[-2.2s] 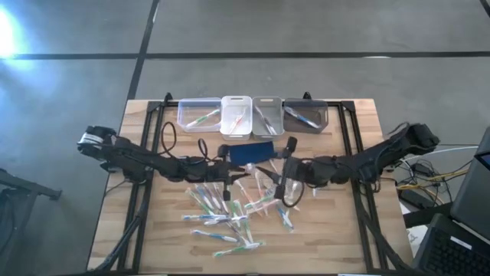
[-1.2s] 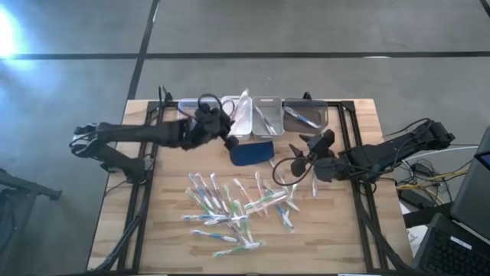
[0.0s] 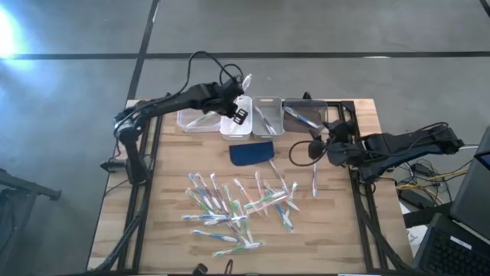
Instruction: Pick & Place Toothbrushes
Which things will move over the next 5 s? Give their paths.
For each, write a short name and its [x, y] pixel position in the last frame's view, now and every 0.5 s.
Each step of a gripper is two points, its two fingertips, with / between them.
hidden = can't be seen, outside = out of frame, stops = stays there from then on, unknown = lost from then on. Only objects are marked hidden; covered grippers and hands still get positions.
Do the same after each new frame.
orange wrapped toothbrush: [238, 96] [239, 103] [241, 109] [241, 113] [240, 116] [239, 118] [238, 118] [238, 119] hidden hidden [237, 120]
robot's left gripper: [231, 109]/[233, 110] [230, 117]/[231, 118] [230, 121]/[231, 122] [230, 125]/[231, 126] [228, 128]/[230, 128] [228, 128]/[230, 129] [228, 126]/[232, 129] [227, 122]/[233, 127] [225, 121]/[231, 126] [228, 127]/[232, 134] [235, 154]/[238, 162]

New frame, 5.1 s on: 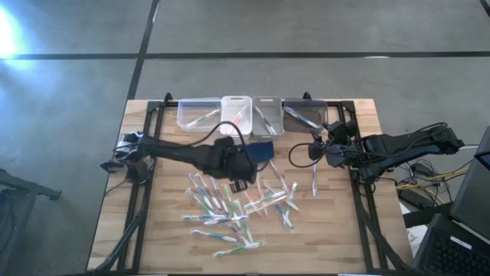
robot's left gripper: [237, 157]/[240, 166] [239, 168]/[241, 176] [224, 179]/[226, 187] [207, 179]/[209, 187] [206, 178]/[210, 186] [220, 180]/[221, 189] [226, 184]/[227, 193] [223, 183]/[222, 191] [229, 184]/[225, 193] stops

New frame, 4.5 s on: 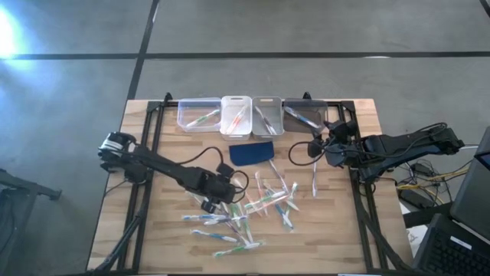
green wrapped toothbrush: [233, 206] [233, 206] [233, 206] [232, 203] [229, 191] [226, 178] [230, 174] [237, 172] [243, 171] [250, 168] [257, 165]
robot's left gripper: [228, 186]/[225, 194] [229, 185]/[225, 192] [230, 187]/[225, 192] [232, 185]/[228, 187] [228, 176]/[227, 177] [219, 161]/[219, 161] [219, 153]/[219, 153] [222, 151]/[222, 151] [239, 154]/[239, 154] [242, 145]/[242, 145] [250, 148]/[250, 148]
robot's right gripper: [311, 128]/[323, 122] [310, 128]/[324, 122] [311, 128]/[323, 122] [312, 128]/[323, 122] [311, 128]/[323, 122] [311, 128]/[324, 122] [310, 129]/[324, 122] [286, 144]/[297, 133] [266, 170]/[267, 155] [261, 167]/[262, 154] [258, 165]/[260, 150]

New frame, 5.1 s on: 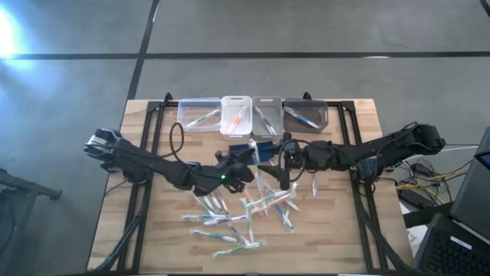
green wrapped toothbrush: [258, 165] [262, 163] [264, 166] [268, 163] [270, 161] [270, 164] [270, 167] [270, 170] [270, 171] [271, 173] [267, 171]
robot's left gripper: [253, 148]/[253, 148] [257, 148]/[257, 148] [260, 152]/[259, 151] [254, 146]/[253, 149] [228, 147]/[230, 155] [237, 161]/[239, 168] [260, 167]/[261, 177] [269, 166]/[269, 177] [271, 169]/[272, 179] [272, 173]/[272, 175] [271, 171]/[271, 173]
robot's right gripper: [258, 165]/[260, 150] [258, 161]/[260, 151] [259, 156]/[259, 155] [264, 154]/[264, 153] [264, 151]/[264, 151] [263, 157]/[263, 157] [263, 164]/[263, 163] [264, 165]/[263, 164] [264, 165]/[263, 164] [264, 167]/[264, 167] [264, 170]/[263, 165]

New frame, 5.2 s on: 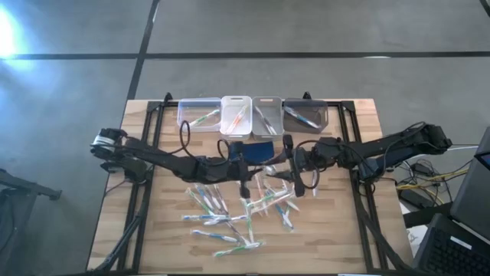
green wrapped toothbrush: [264, 170] [224, 130] [211, 110] [202, 102] [197, 100] [201, 109] [202, 113] stops
robot's left gripper: [265, 163]/[265, 165] [219, 123]/[220, 124] [204, 105]/[205, 106] [198, 102]/[199, 104] [192, 104]/[193, 105] [191, 112]/[192, 113] [193, 114]/[194, 115] [194, 116]/[195, 117] [194, 118]/[195, 119] [193, 117]/[196, 121] [186, 114]/[190, 121]
robot's right gripper: [267, 174]/[265, 165] [275, 166]/[275, 154] [276, 155]/[278, 146] stops

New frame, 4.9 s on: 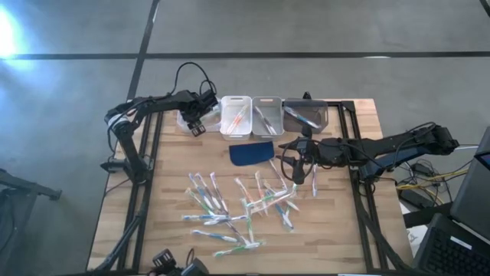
robot's left gripper: [187, 115]/[191, 122] [185, 104]/[190, 111] [195, 103]/[199, 111] [208, 122]/[211, 131] [211, 154]/[212, 164] [198, 191]/[197, 201] [197, 204]/[195, 214] [195, 210]/[194, 219] [195, 213]/[194, 222] [194, 214]/[193, 221] [194, 217]/[194, 218]

